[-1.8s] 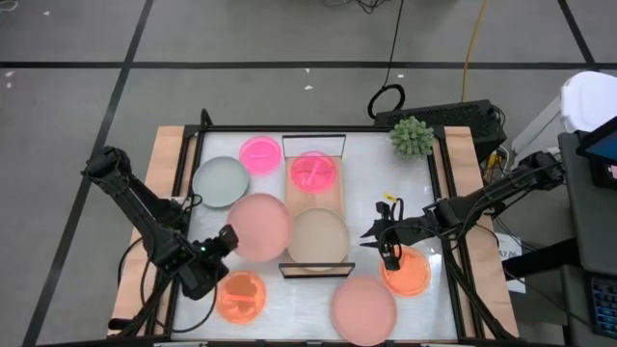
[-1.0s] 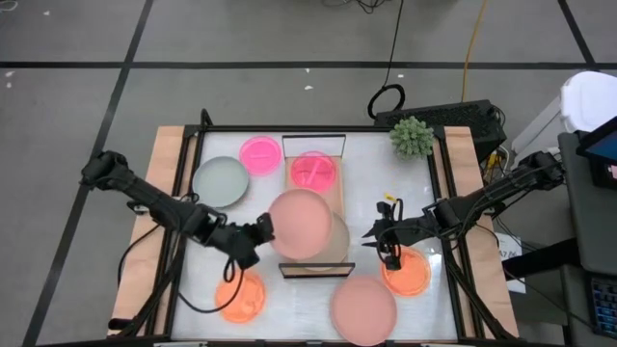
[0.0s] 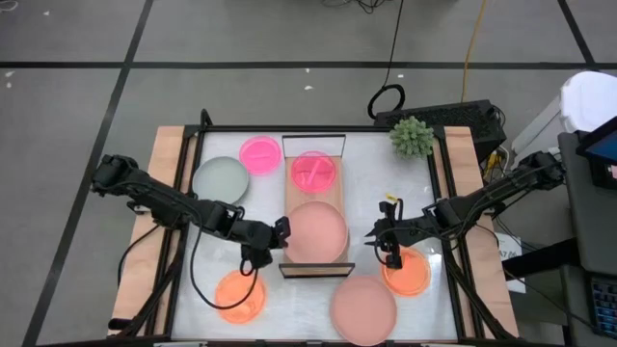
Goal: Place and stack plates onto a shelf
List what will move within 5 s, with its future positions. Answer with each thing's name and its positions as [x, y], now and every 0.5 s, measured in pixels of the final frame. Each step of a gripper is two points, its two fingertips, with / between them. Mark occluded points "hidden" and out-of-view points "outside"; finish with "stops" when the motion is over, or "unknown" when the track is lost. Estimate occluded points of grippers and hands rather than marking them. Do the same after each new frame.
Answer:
robot's left gripper: [288, 245]/[286, 245] [290, 244]/[288, 245] [294, 243]/[288, 247] [294, 238]/[289, 244] [290, 234]/[286, 242] stops
robot's right gripper: [365, 243]/[364, 237] [365, 243]/[364, 237] [364, 243]/[364, 237] [365, 246]/[365, 240] [381, 261]/[381, 255] [404, 291]/[404, 284] [409, 302]/[408, 291] [408, 298]/[408, 292] [408, 296]/[408, 296] [408, 296]/[408, 293] [411, 298]/[411, 298]

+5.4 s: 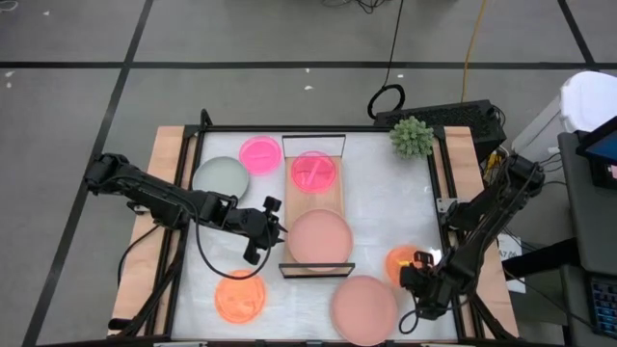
small orange plate: [409, 268] [390, 237] [371, 205] [351, 176] [330, 167] [319, 171] [315, 171] stops
robot's left gripper: [288, 231]/[284, 240] [285, 231]/[283, 240] [279, 232]/[276, 240] [273, 230]/[272, 239] [268, 235]/[267, 244] [265, 237]/[265, 245] [268, 237]/[268, 246] [268, 237]/[268, 246] [268, 238]/[268, 247] [266, 242]/[266, 251] [255, 260]/[253, 269]
robot's right gripper: [411, 293]/[411, 293] [403, 254]/[403, 254] [385, 223]/[385, 223] [357, 198]/[357, 198] [341, 185]/[341, 185] [330, 185]/[330, 185] [324, 186]/[324, 186] [323, 186]/[323, 186] [325, 187]/[322, 183] [328, 182]/[326, 176] [342, 198]/[342, 191]

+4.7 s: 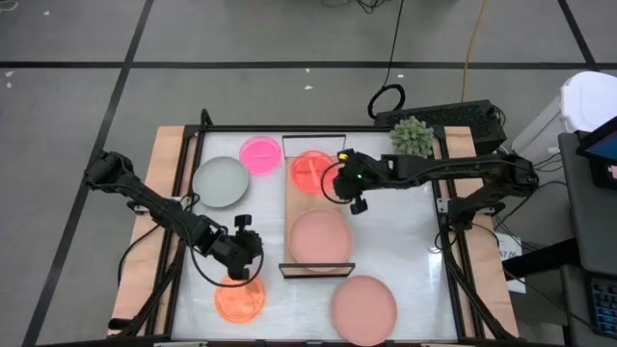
robot's left gripper: [262, 245]/[262, 254] [248, 270]/[246, 279] [238, 271]/[237, 280] [234, 265]/[234, 278] [230, 263]/[233, 281] [228, 256]/[232, 274] [224, 223]/[230, 240] [224, 197]/[231, 212] [222, 199]/[228, 212] [225, 206]/[226, 209] [230, 211]/[230, 212]
robot's right gripper: [333, 186]/[331, 180] [351, 197]/[351, 190] [355, 212]/[354, 205] [356, 215]/[355, 208] stops

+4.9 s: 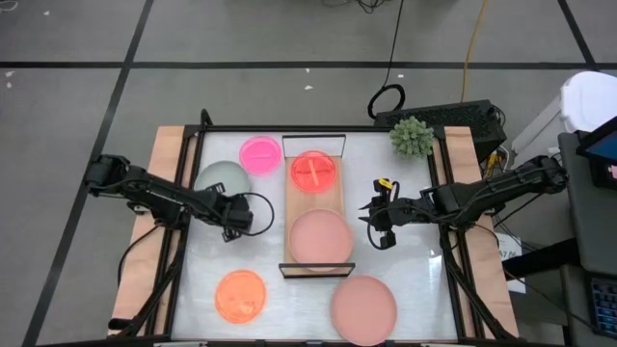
grey-green plate: [223, 186] [234, 193] [253, 203] [276, 214] [298, 226] [314, 230] [319, 234] stops
robot's left gripper: [230, 211]/[230, 211] [234, 221]/[234, 222] [238, 228]/[238, 229] [252, 231]/[252, 232] [270, 228]/[270, 228] [283, 236]/[283, 236] [290, 238]/[288, 238] [292, 238]/[289, 240] [293, 239]/[287, 244] [292, 220]/[284, 232] [275, 214]/[270, 228]
robot's right gripper: [358, 216]/[358, 210] [358, 216]/[358, 209] [358, 216]/[358, 209] [358, 216]/[358, 209] [358, 216]/[358, 209] [361, 214]/[361, 207] [363, 213]/[362, 205] [363, 213]/[362, 206] [363, 220]/[362, 213] [366, 231]/[366, 228] [359, 235]/[359, 234]

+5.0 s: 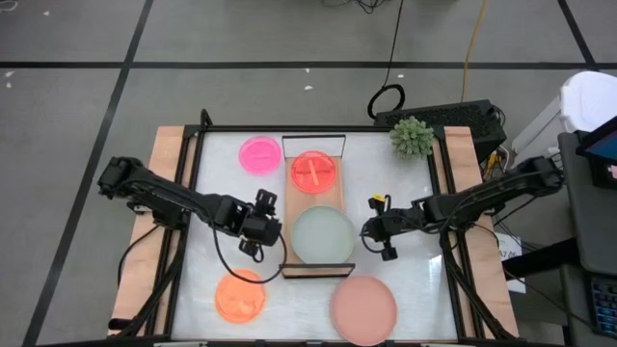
large pink plate: [363, 310] [363, 310] [363, 310] [363, 310] [363, 310] [363, 310] [363, 310] [363, 310] [364, 310] [368, 307] [381, 302]
robot's left gripper: [275, 214]/[270, 228] [276, 204]/[272, 218] [276, 201]/[273, 215] [271, 201]/[269, 216] [265, 201]/[263, 216] [265, 203]/[263, 218] [267, 203]/[265, 218] stops
robot's right gripper: [359, 235]/[359, 234] [354, 238]/[354, 238] [361, 236]/[361, 236] [381, 272]/[381, 272] [393, 303]/[393, 303] [393, 329]/[392, 326] [391, 345]/[387, 335] [392, 343]/[386, 334] [393, 336]/[387, 327] [392, 333]/[391, 332] [404, 337]/[404, 337]

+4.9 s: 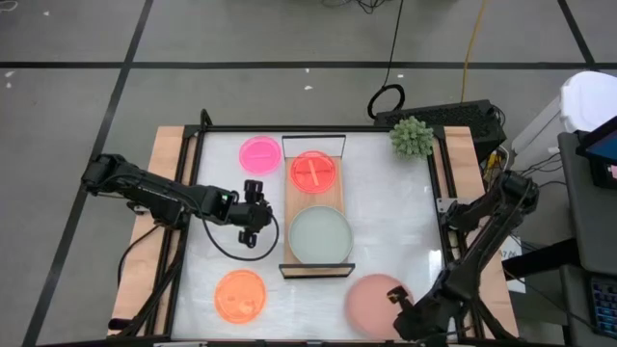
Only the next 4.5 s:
large pink plate: [379, 307] [391, 282] [403, 256] [389, 218] [344, 209] [323, 219] [320, 224] [318, 230] [321, 235] [321, 236]
robot's left gripper: [269, 203]/[267, 218] [270, 199]/[269, 214] [267, 200]/[265, 215] [263, 201]/[262, 215] [262, 193]/[262, 207] [267, 186]/[268, 200] [268, 177]/[270, 190] [267, 172]/[270, 185] [268, 172]/[270, 184] [262, 174]/[263, 181]
robot's right gripper: [401, 336]/[401, 336] [412, 320]/[412, 320] [420, 297]/[420, 297] [400, 252]/[400, 252] [363, 240]/[363, 240] [346, 243]/[346, 243] [340, 248]/[339, 248] [340, 249]/[338, 248] [347, 244]/[345, 238] [344, 235]/[342, 230]

